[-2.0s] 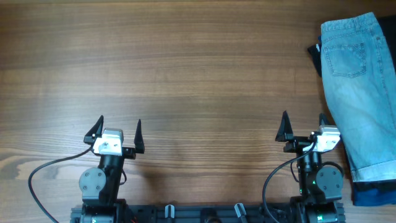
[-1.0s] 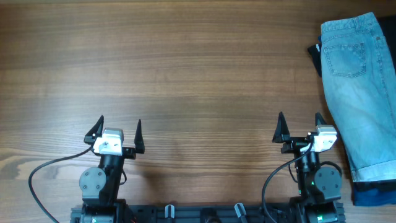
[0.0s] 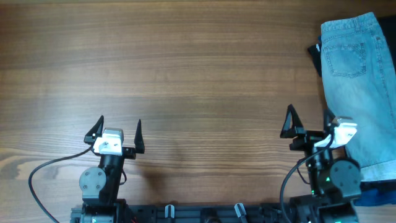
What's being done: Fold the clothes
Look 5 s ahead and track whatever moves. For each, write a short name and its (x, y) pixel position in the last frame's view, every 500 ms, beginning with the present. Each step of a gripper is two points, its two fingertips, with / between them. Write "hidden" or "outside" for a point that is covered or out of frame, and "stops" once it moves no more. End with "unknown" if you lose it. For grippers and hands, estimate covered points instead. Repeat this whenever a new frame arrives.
light blue denim shorts: (364, 97) (364, 97) (364, 97) (364, 97) (364, 97) (364, 97) (364, 97) (364, 97) (364, 97) (364, 98) (261, 88)
robot's right gripper: (291, 105)/(324, 108) (293, 76)/(333, 79) (285, 84)/(324, 84) (297, 77)/(328, 79) (297, 77)/(325, 80) (303, 70)/(329, 71) (319, 50)/(344, 52) (322, 25)/(343, 28) (319, 30)/(337, 34) (334, 24)/(334, 24) (197, 50)/(199, 49)

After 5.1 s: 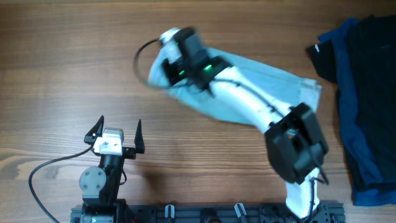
robot's right gripper: (161, 67)/(165, 64) (224, 74)/(252, 67) (313, 74)/(342, 88) (309, 75)/(336, 90) (306, 79)/(333, 94) (278, 99)/(296, 106) (259, 98)/(275, 101) (257, 96)/(276, 99) (257, 94)/(277, 97) (272, 93)/(291, 99) (271, 92)/(290, 99)

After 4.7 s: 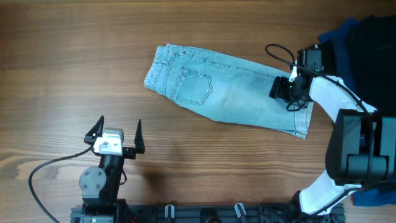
light blue denim shorts: (231, 89) (231, 89) (231, 89) (230, 92) (224, 102) (222, 108) stops
robot's left gripper: (104, 117)/(138, 120) (101, 106)/(137, 112) (139, 43)/(169, 50) (167, 73)/(167, 73) (156, 98)/(156, 98) (153, 108)/(153, 108) (138, 67)/(144, 66) (139, 77)/(152, 73) (141, 81)/(154, 77) stops
robot's right gripper: (271, 93)/(290, 99) (271, 91)/(290, 98) (270, 90)/(289, 97) (270, 90)/(289, 97) (268, 99)/(290, 106) (267, 104)/(291, 112) (274, 83)/(300, 89) (276, 75)/(304, 80) (275, 81)/(302, 85) (278, 84)/(296, 85) (278, 92)/(288, 93)

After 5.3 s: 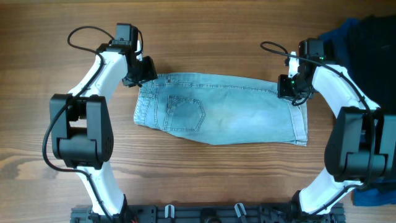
light blue denim shorts: (221, 109) (223, 110) (224, 112) (225, 100) (225, 71) (221, 61) (217, 62) (213, 73) (212, 86) (213, 90) (218, 88)
robot's left gripper: (142, 80)/(155, 75) (154, 84)/(154, 84) (157, 96)/(157, 96) (160, 90)/(160, 90) (158, 52)/(158, 52) (154, 46)/(154, 46) (142, 43)/(142, 43) (138, 92)/(138, 92) (128, 133)/(146, 125) (144, 105)/(144, 105) (145, 108)/(145, 108)
robot's right gripper: (282, 94)/(283, 94) (283, 95)/(283, 95) (283, 106)/(284, 106) (279, 93)/(280, 93) (279, 66)/(279, 66) (279, 51)/(279, 52) (288, 51)/(289, 51) (289, 104)/(290, 104) (282, 124)/(301, 130) (283, 118)/(284, 118) (292, 94)/(292, 94)

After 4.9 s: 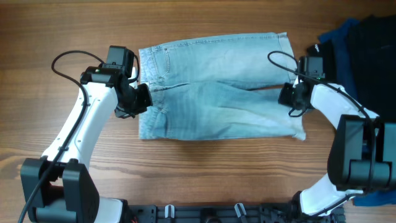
light blue denim shorts: (217, 89) (225, 87) (225, 87) (225, 87) (225, 87) (224, 86) (220, 84) (216, 82) stops
robot's left gripper: (145, 108)/(145, 108) (142, 98)/(148, 96) (144, 59)/(152, 55) (141, 61)/(149, 57) (145, 62)/(152, 58) (150, 62)/(151, 61) (141, 44)/(141, 44) (120, 56)/(137, 47) (125, 110)/(145, 96) (130, 115)/(147, 104) (134, 116)/(147, 108)
robot's right gripper: (289, 100)/(289, 100) (290, 83)/(304, 87) (275, 93)/(300, 101) (274, 93)/(301, 101) (274, 93)/(301, 101) (274, 93)/(301, 101) (274, 93)/(301, 101) (274, 93)/(301, 101) (278, 110)/(302, 117) (295, 124)/(302, 126) (289, 118)/(289, 118)

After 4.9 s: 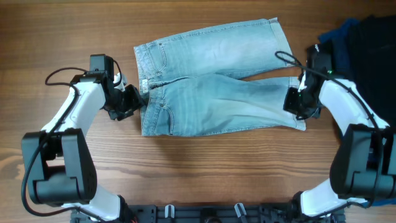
light blue denim shorts: (215, 82) (215, 82) (215, 83) (216, 83) (215, 84) (215, 86) (215, 87) (215, 91) (216, 98) (218, 101) (220, 101)
robot's left gripper: (134, 112)/(146, 105) (143, 125)/(156, 118) (159, 129)/(160, 129) (145, 129)/(152, 128) (146, 121)/(155, 119) (156, 137)/(156, 137) (147, 141)/(149, 141) (148, 140)/(149, 140) (154, 152)/(154, 152) (145, 119)/(153, 115) (157, 129)/(157, 129)
robot's right gripper: (291, 110)/(291, 110) (288, 118)/(289, 118) (285, 117)/(289, 118) (285, 117)/(290, 118) (282, 116)/(290, 118) (281, 115)/(290, 118) (292, 112)/(306, 118) (293, 117)/(303, 121) (303, 125)/(311, 129) (277, 90)/(300, 97) (262, 99)/(285, 102)

